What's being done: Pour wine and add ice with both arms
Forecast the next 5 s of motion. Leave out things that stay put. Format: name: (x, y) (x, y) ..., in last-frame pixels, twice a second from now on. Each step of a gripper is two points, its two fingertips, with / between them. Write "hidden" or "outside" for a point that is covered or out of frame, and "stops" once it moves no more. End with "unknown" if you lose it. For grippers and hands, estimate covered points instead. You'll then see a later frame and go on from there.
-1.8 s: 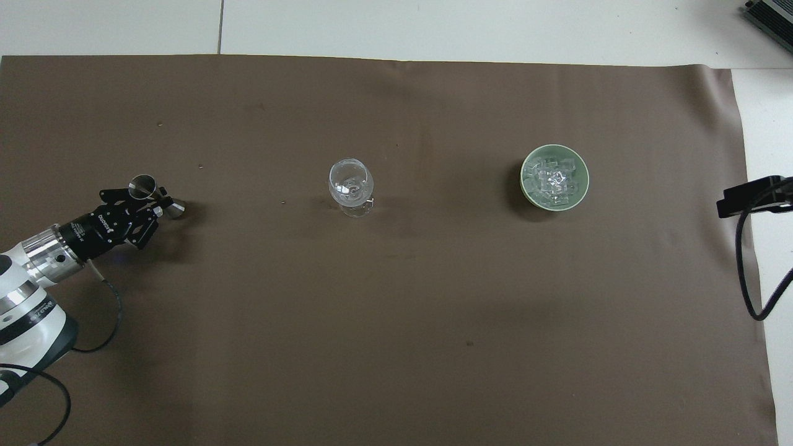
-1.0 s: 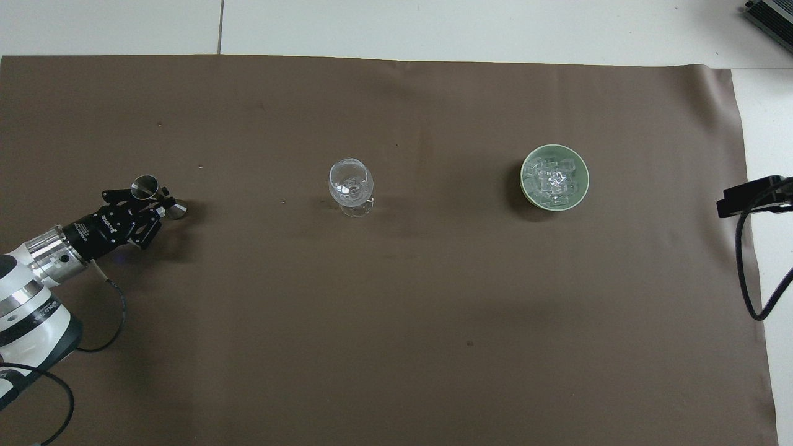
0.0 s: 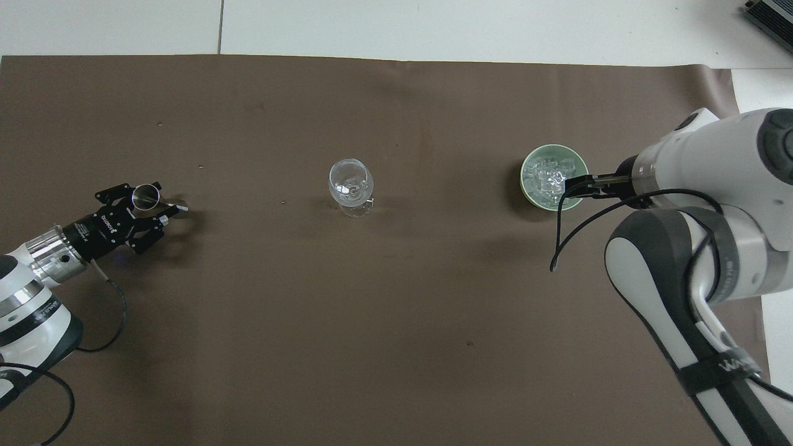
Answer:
robot's left gripper: (157, 185)/(174, 206) (150, 182)/(174, 214) (139, 191)/(160, 228) (101, 191)/(115, 236) (53, 180)/(58, 231) (44, 170)/(32, 222) (66, 169)/(33, 211) (107, 176)/(55, 198) (122, 196)/(62, 200) (111, 213)/(45, 212) (103, 227)/(36, 226)
robot's right gripper: (620, 190)/(569, 191) (587, 181)/(543, 181) (583, 178)/(540, 179) (574, 176)/(538, 176) (568, 174)/(539, 174) (565, 175)/(537, 175) (562, 175)/(539, 175) stops

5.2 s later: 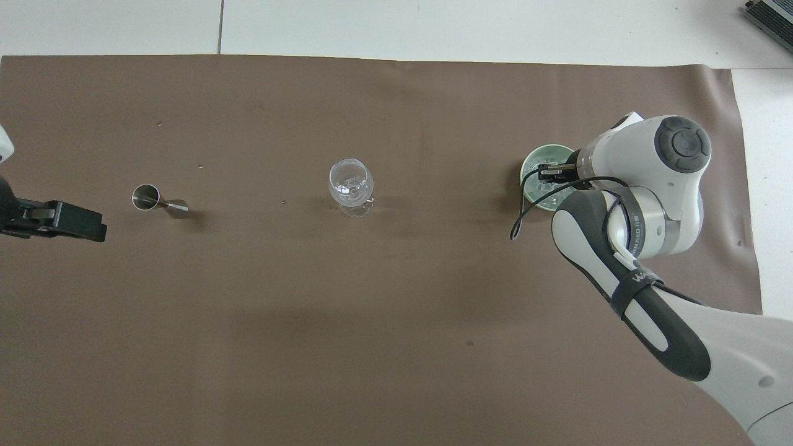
clear ice cube: (554, 178) (554, 178) (558, 167) (520, 153) (462, 152) (403, 167) (365, 178) (353, 182) stops
robot's left gripper: (97, 232)/(27, 230) (94, 232)/(23, 230) (88, 231)/(17, 229) (85, 230)/(13, 228) (83, 230)/(12, 228) (83, 230)/(12, 228) (83, 230)/(12, 228) (83, 230)/(12, 228) (83, 230)/(12, 228) (83, 230)/(12, 228) (77, 224)/(4, 222)
robot's right gripper: (558, 178)/(543, 178) (559, 178)/(543, 178) (570, 161)/(553, 161) (529, 149)/(512, 146) (475, 147)/(458, 140) (416, 164)/(397, 158) (382, 172)/(363, 166) (363, 170)/(344, 164) stops

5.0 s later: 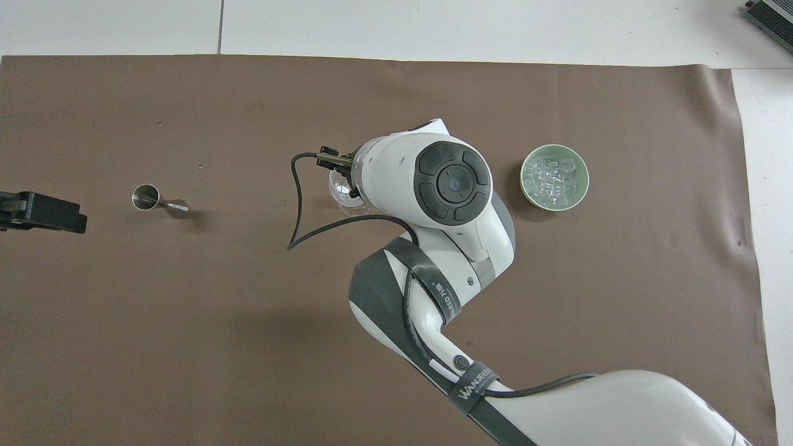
robot's left gripper: (77, 223)/(4, 222) (91, 220)/(21, 219) (81, 222)/(9, 220) stops
robot's right gripper: (358, 171)/(339, 165) (357, 172)/(337, 166) (357, 173)/(335, 166) (365, 163)/(340, 155) (451, 156)/(423, 152) (523, 157)/(490, 153) (651, 180)/(613, 181) outside/(725, 222) outside/(754, 236) outside/(760, 237) outside/(759, 227)

